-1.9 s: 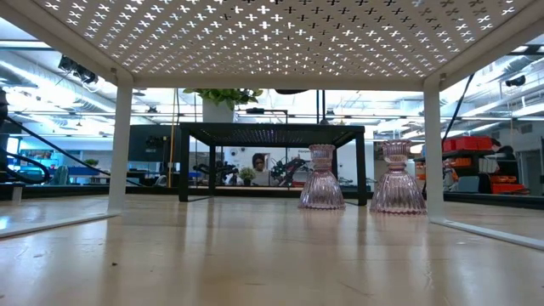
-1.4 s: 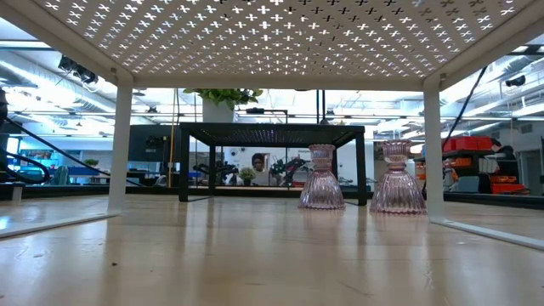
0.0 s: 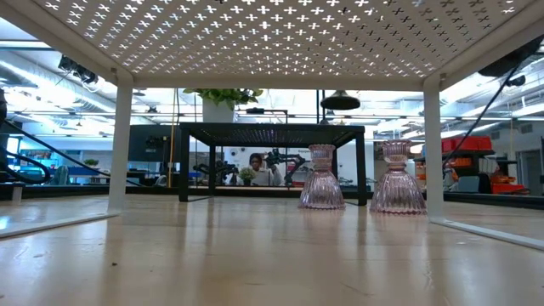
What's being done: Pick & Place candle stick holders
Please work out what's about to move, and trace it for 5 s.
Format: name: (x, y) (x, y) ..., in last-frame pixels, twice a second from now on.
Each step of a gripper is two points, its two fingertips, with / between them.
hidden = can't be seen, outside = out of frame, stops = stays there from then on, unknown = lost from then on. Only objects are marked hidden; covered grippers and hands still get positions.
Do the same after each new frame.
black metal candlestick holder: (339, 75) (337, 82) (335, 89) (332, 96) stops
right gripper: outside outside outside (335, 76)/(330, 79) (337, 76)/(328, 80) outside outside outside (432, 124)/(407, 124) (436, 140)/(410, 138) (437, 156)/(411, 153)

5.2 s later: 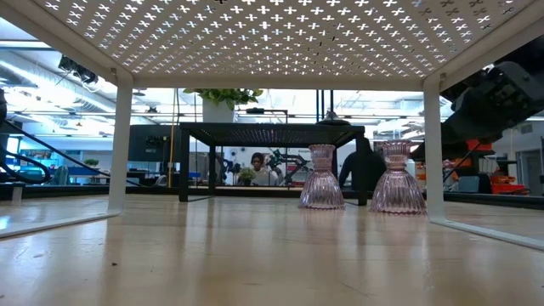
pink glass candlestick holder: (398, 180) (398, 180) (398, 180) (397, 179) (396, 176) (396, 149) hidden hidden hidden hidden hidden
right gripper: (435, 160)/(410, 156) (430, 163)/(403, 162) (410, 165)/(385, 163) (398, 160)/(380, 160) (393, 159)/(383, 159) (391, 131)/(386, 132) outside outside outside outside outside

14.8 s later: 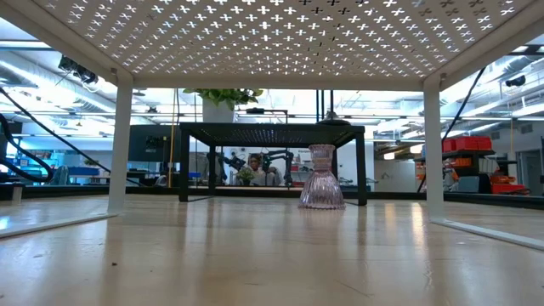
black metal candlestick holder: (332, 96) (332, 96) (332, 96) (332, 96) (332, 96) (330, 96) (324, 96) (319, 96) stops
pink glass candlestick holder: (321, 179) (321, 179) (321, 179) (321, 179) (321, 179) (320, 179) (315, 179) (312, 179) (267, 178) (256, 178) (256, 178)
black perforated metal shelf: (272, 153) (272, 153) (272, 153) (272, 153) (272, 153) (270, 153) (264, 153) (260, 153) stops
green plant in white pot: (219, 99) (219, 99) (219, 99) (219, 99) (219, 99) (218, 100) (214, 100) (211, 100) stops
right gripper: outside outside outside (336, 119)/(332, 118) (334, 135)/(329, 135) (331, 146)/(327, 146) (320, 149)/(320, 150) (312, 150)/(314, 154) (315, 158)/(319, 160) (322, 138)/(326, 140) outside

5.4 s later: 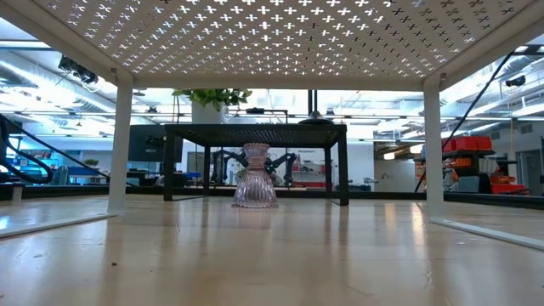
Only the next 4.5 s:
left gripper: outside (162, 128)/(166, 128) (171, 147)/(176, 144) (190, 153)/(198, 149) (217, 163)/(224, 158) (239, 163)/(246, 157) (245, 157)/(253, 151) (261, 166)/(265, 160) (271, 166)/(274, 161) (272, 161)/(275, 157)

